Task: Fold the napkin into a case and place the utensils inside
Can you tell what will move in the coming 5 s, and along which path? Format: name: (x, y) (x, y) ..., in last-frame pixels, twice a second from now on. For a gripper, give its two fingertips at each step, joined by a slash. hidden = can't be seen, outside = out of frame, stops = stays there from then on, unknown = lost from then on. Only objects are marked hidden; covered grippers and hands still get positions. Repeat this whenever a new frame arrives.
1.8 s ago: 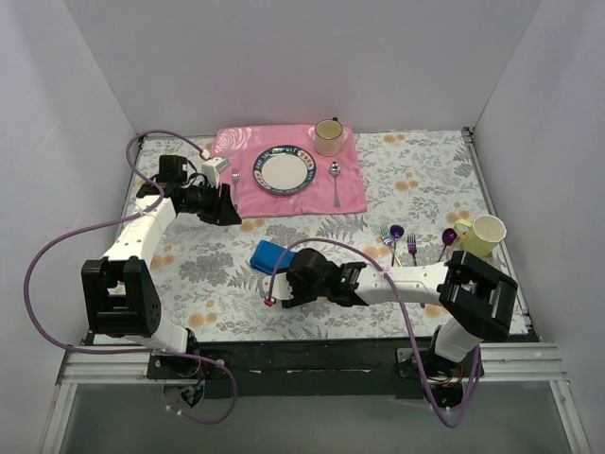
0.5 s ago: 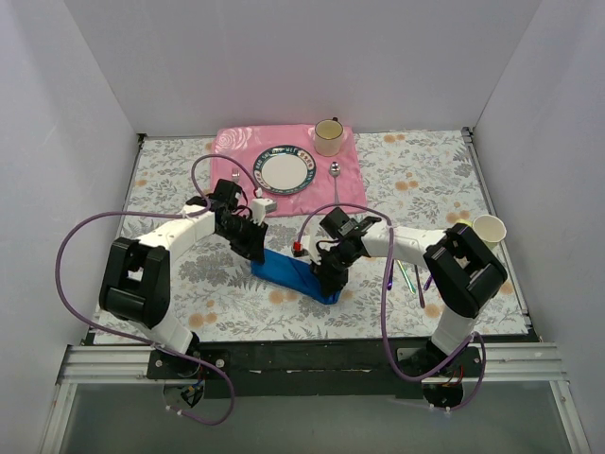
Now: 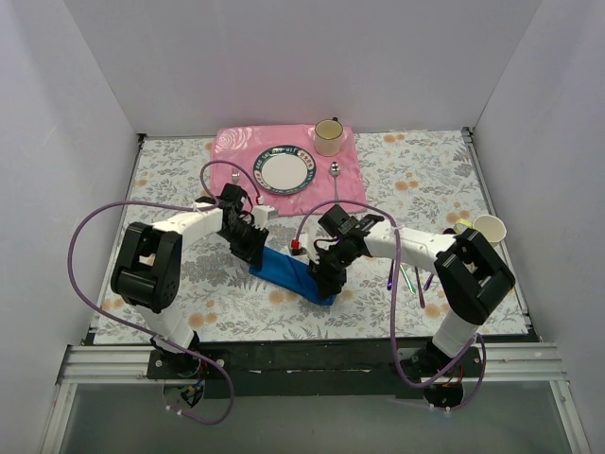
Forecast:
blue folded napkin: (293, 275) (293, 273) (292, 275) (299, 272) (306, 271) stops
iridescent fork: (398, 259) (398, 259) (398, 259) (398, 259) (398, 259) (398, 259) (398, 259) (398, 259) (399, 259) (395, 221) (372, 211)
robot's left gripper: (257, 266)/(261, 268) (249, 258)/(254, 262) (252, 268)/(256, 271) (275, 253)/(281, 255) (290, 242)/(297, 245) (273, 198)/(291, 212) (268, 200)/(287, 210) (270, 203)/(289, 213) (270, 203)/(289, 214) (266, 199)/(287, 209) (275, 176)/(292, 184)
robot's right gripper: (319, 299)/(320, 291) (328, 289)/(330, 278) (326, 303)/(327, 293) (311, 303)/(314, 283) (340, 244)/(354, 226) (369, 232)/(388, 216) (397, 258)/(405, 252) (397, 260)/(404, 254) (396, 261)/(401, 257) (399, 231)/(399, 231) (361, 208)/(361, 208)

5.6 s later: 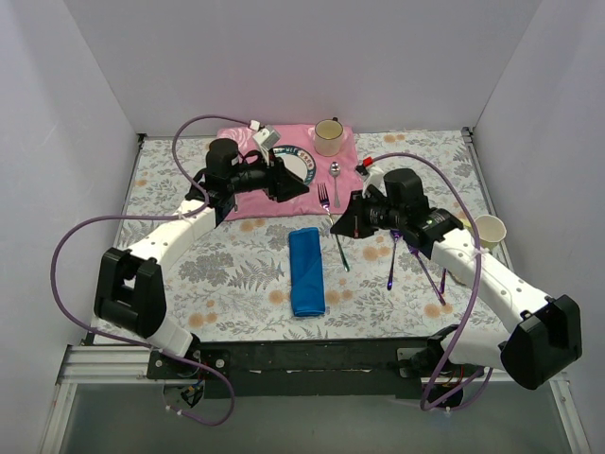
iridescent fork: (334, 227) (332, 228) (317, 224) (304, 226) (296, 234) (292, 241) (293, 248) (294, 260) (295, 264) stops
robot's left gripper: (303, 181)/(310, 188) (315, 182)/(319, 187) (315, 184)/(316, 185) (287, 185)/(287, 185) (287, 198)/(288, 198) (287, 206)/(288, 206) (291, 214)/(291, 215) (293, 225)/(294, 225) (295, 233)/(295, 233) stops
robot's right gripper: (331, 229)/(331, 229) (327, 230)/(327, 230) (319, 232)/(335, 226) (327, 269)/(331, 256) (311, 314)/(309, 305) (307, 319)/(306, 317) stops

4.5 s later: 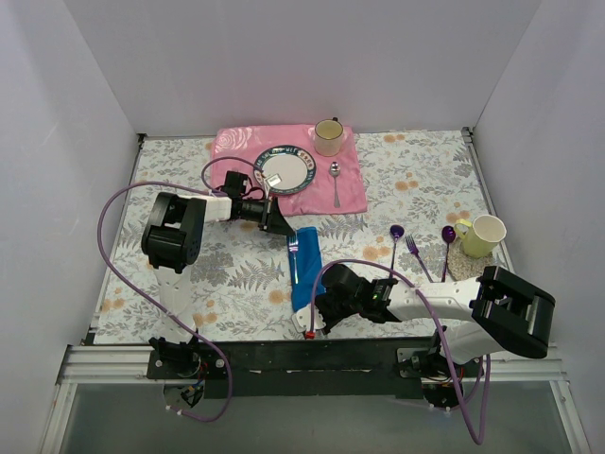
purple spoon: (393, 256) (393, 256) (393, 256) (393, 256) (393, 256) (393, 256) (384, 253) (352, 259) (325, 265) (324, 265) (328, 261)
robot's left gripper: (295, 234)/(295, 234) (295, 234)/(296, 234) (291, 214)/(297, 222) (258, 177)/(276, 192) (243, 165)/(268, 170) (242, 175)/(267, 178) (247, 181)/(270, 187) (262, 197)/(270, 234) (294, 228)/(293, 248) (300, 233)/(299, 242) (301, 229)/(300, 232)
robot's right gripper: (308, 315)/(308, 314) (308, 316)/(308, 314) (312, 320)/(308, 312) (317, 305)/(314, 285) (379, 249)/(392, 245) (390, 259)/(398, 259) (383, 251)/(383, 251) (330, 243)/(330, 243) (323, 267)/(323, 267) (321, 271)/(321, 271) (323, 259)/(318, 250)

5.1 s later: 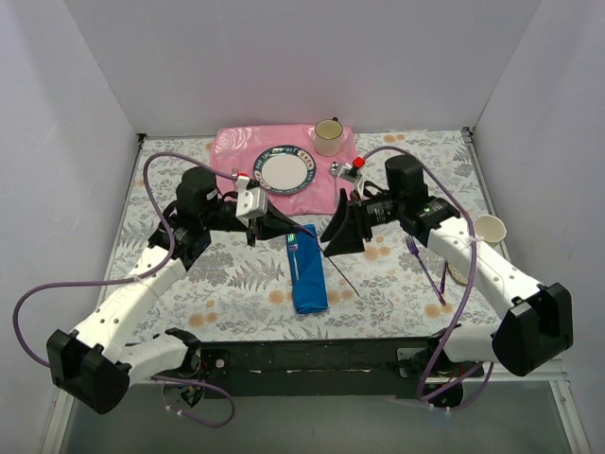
purple spoon: (330, 259) (330, 254) (333, 248) (328, 247) (324, 247) (320, 246) (314, 236) (303, 226) (298, 227) (296, 231) (299, 236)
robot's left gripper: (301, 227)/(301, 230) (303, 226)/(303, 228) (303, 225)/(304, 227) (273, 200)/(279, 209) (291, 194)/(295, 203) (304, 202)/(306, 205) (305, 200)/(305, 201) (287, 184)/(288, 185) (288, 196)/(289, 196) (288, 200)/(289, 200) (294, 208)/(295, 209)
robot's right gripper: (321, 252)/(319, 240) (330, 260)/(335, 240) (331, 258)/(331, 258) (323, 262)/(323, 262) (315, 259)/(315, 259) (313, 257)/(313, 257) (313, 260)/(319, 255) (328, 272)/(329, 266) (322, 317)/(321, 314) (317, 321)/(316, 319) (319, 320)/(318, 319)

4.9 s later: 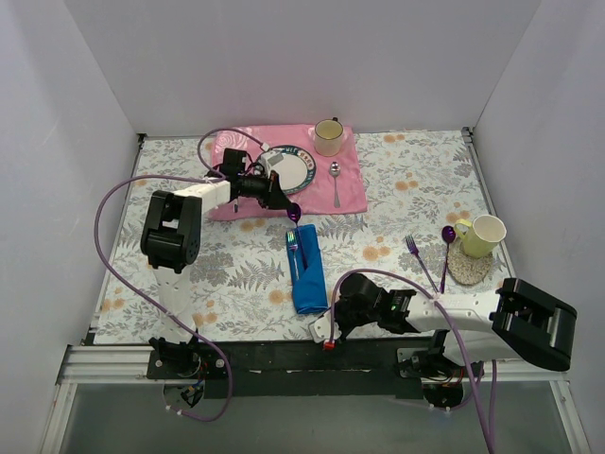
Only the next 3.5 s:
purple spoon: (299, 236) (301, 241) (304, 249) (306, 256) stops
robot's left gripper: (293, 207)/(294, 207) (297, 212)/(297, 212) (299, 223)/(300, 223) (303, 230)/(303, 231) (301, 219)/(305, 224) (294, 190)/(308, 208) (247, 163)/(268, 174) (224, 186)/(249, 190)
robot's right gripper: (319, 320)/(319, 319) (317, 317)/(317, 317) (317, 316)/(317, 316) (317, 316)/(316, 316) (316, 316)/(316, 316) (319, 319)/(316, 311) (321, 322)/(313, 298) (348, 232)/(370, 204)

